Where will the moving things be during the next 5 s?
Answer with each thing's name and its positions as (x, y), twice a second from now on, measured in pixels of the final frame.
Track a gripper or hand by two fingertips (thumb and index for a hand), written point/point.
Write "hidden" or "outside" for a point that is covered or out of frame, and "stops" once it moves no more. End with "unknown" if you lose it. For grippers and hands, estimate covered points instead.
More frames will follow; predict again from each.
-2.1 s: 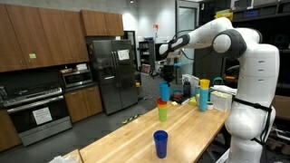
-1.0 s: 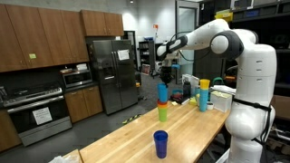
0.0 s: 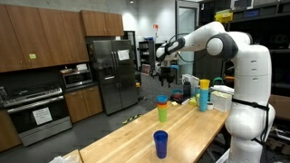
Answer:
human hand on the right: outside outside outside outside (84, 108)/(86, 109) (121, 86)/(122, 87) outside outside outside outside outside
gripper: (163, 87)/(169, 88) (161, 84)/(169, 85) (163, 85)/(172, 84) (164, 86)/(173, 85) (162, 89)/(172, 87) (159, 97)/(169, 94) (165, 105)/(175, 100) (169, 109)/(179, 104) (171, 114)/(181, 107) (168, 117)/(177, 110) (167, 119)/(177, 111)

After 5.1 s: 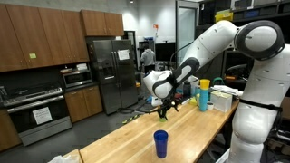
dark blue plastic cup: (161, 144) (161, 144) (161, 144) (161, 144) (161, 144) (161, 144) (161, 144) (162, 143) (163, 143) (160, 139) (152, 128)
gripper: (167, 120)/(177, 112) (168, 125)/(177, 116) (165, 127)/(175, 118) (168, 129)/(177, 120) (168, 132)/(177, 122) (167, 134)/(177, 124) (167, 136)/(176, 126) (167, 137)/(175, 129) (169, 136)/(171, 134) (166, 132)/(166, 131) (156, 121)/(157, 121)

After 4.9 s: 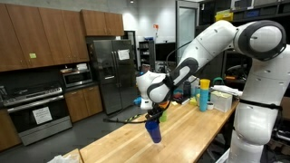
dark blue plastic cup: (154, 131) (145, 113) (142, 98) (144, 87) (148, 81) (151, 81) (154, 81) (157, 82) (160, 83) (161, 85) (163, 86)
gripper: (158, 123)/(158, 123) (150, 106)/(150, 106) (147, 91)/(147, 91) (150, 80)/(150, 80) (154, 76)/(154, 76) (156, 77)/(157, 77) (159, 77)/(160, 77) (163, 77)/(164, 77) (165, 79)/(166, 79) (166, 81)/(167, 81) (168, 81)/(169, 81)

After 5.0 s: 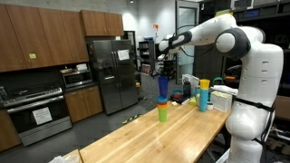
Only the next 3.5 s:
dark blue plastic cup: (163, 86) (164, 87) (164, 89) (163, 90) (162, 90) (162, 91) (162, 94) (163, 96)
gripper: (168, 81)/(169, 81) (169, 83)/(170, 83) (170, 84)/(170, 84) (168, 84)/(168, 84) (167, 85)/(168, 85) (167, 84)/(167, 84) (167, 86)/(167, 86) (165, 86)/(169, 86)

